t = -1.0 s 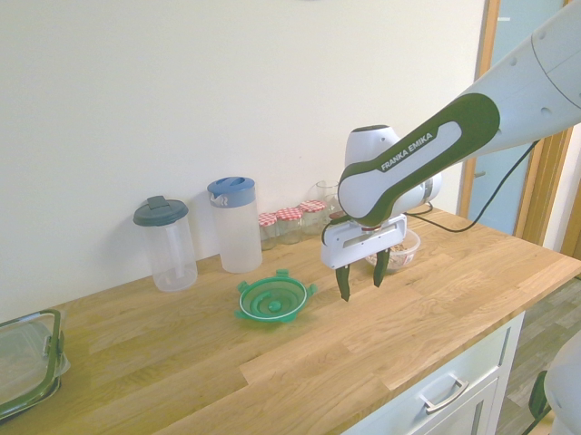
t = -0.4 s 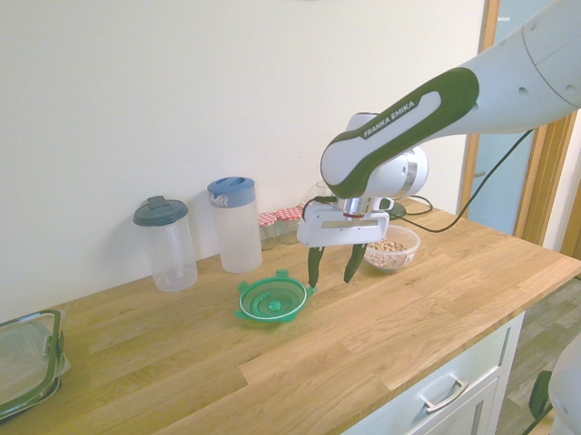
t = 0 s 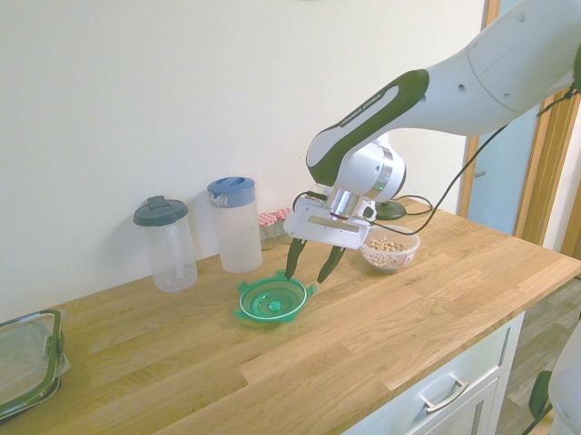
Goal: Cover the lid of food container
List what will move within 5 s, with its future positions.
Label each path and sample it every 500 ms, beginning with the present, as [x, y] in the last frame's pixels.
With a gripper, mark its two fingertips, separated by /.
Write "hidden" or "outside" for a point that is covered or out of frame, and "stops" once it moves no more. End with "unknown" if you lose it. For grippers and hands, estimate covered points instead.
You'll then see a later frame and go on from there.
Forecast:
green round lid: [274, 299] [274, 299] [274, 299] [274, 299] [274, 299] [272, 299] [279, 288] [291, 272] [303, 255] [347, 221] [387, 174]
robot gripper: [288, 280]/[320, 283] [280, 279]/[311, 283] [271, 285]/[302, 289] [273, 284]/[304, 294] [273, 287]/[303, 295] [276, 294]/[296, 297] [287, 284]/[301, 285] [301, 266]/[311, 266] [315, 249]/[321, 247] [352, 209]/[357, 206] [384, 161]/[387, 159]

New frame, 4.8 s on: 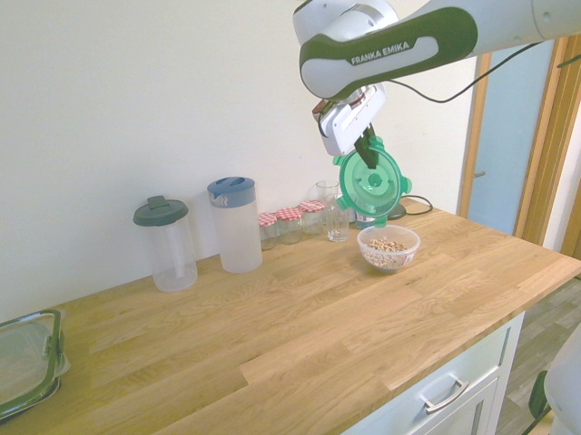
green round lid: [373, 181] [407, 164] [412, 186] [409, 197] [405, 207] [403, 211] [401, 215] [398, 221] [394, 226] [390, 232] [389, 236]
robot gripper: [372, 169]/[376, 166] [403, 151]/[405, 148] [405, 179]/[407, 176] [402, 188]/[404, 185] [399, 199]/[401, 196] [398, 205]/[399, 201] [396, 209]/[398, 205] [393, 214]/[395, 209] [388, 227]/[392, 209] [381, 240]/[389, 209] [369, 243]/[380, 212]

